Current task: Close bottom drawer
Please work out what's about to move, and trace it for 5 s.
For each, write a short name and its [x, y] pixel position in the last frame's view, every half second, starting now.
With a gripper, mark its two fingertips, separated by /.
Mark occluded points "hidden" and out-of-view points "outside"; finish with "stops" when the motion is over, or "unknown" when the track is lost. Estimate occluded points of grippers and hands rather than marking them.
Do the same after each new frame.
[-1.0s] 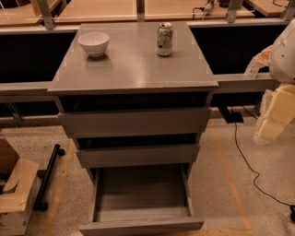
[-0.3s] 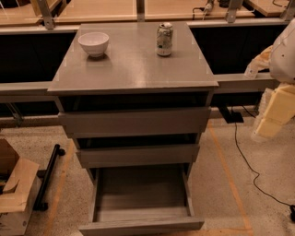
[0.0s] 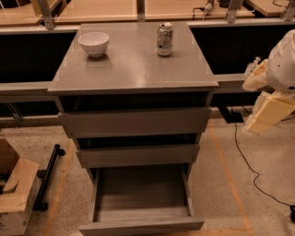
robot gripper with yellow fingers: [244, 87]/[245, 131] [236, 117]/[238, 133] [226, 135]/[227, 138] [212, 156]/[214, 159] [199, 178]/[201, 181] [195, 182]/[197, 185] [185, 195]/[187, 197] [178, 209]/[180, 211] [176, 218]/[178, 221] [175, 220]/[178, 223] [176, 222]/[178, 224]

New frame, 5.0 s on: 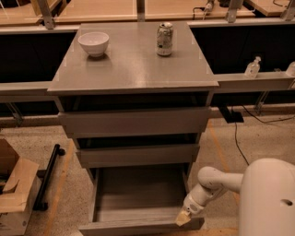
gray wooden drawer: [142, 202] [142, 199] [141, 195] [141, 190] [141, 186] [140, 183] [140, 180] [140, 177] [140, 173] [139, 170] [139, 168]
robot gripper with yellow fingers: [176, 222]/[178, 224] [175, 227]/[178, 229] [175, 227]/[177, 229] [174, 224]/[176, 227] [173, 222]/[176, 224] [173, 216]/[176, 218] [173, 210]/[176, 212] [172, 199]/[174, 202] [172, 194]/[174, 197] [171, 190]/[173, 193] [170, 186]/[172, 188]

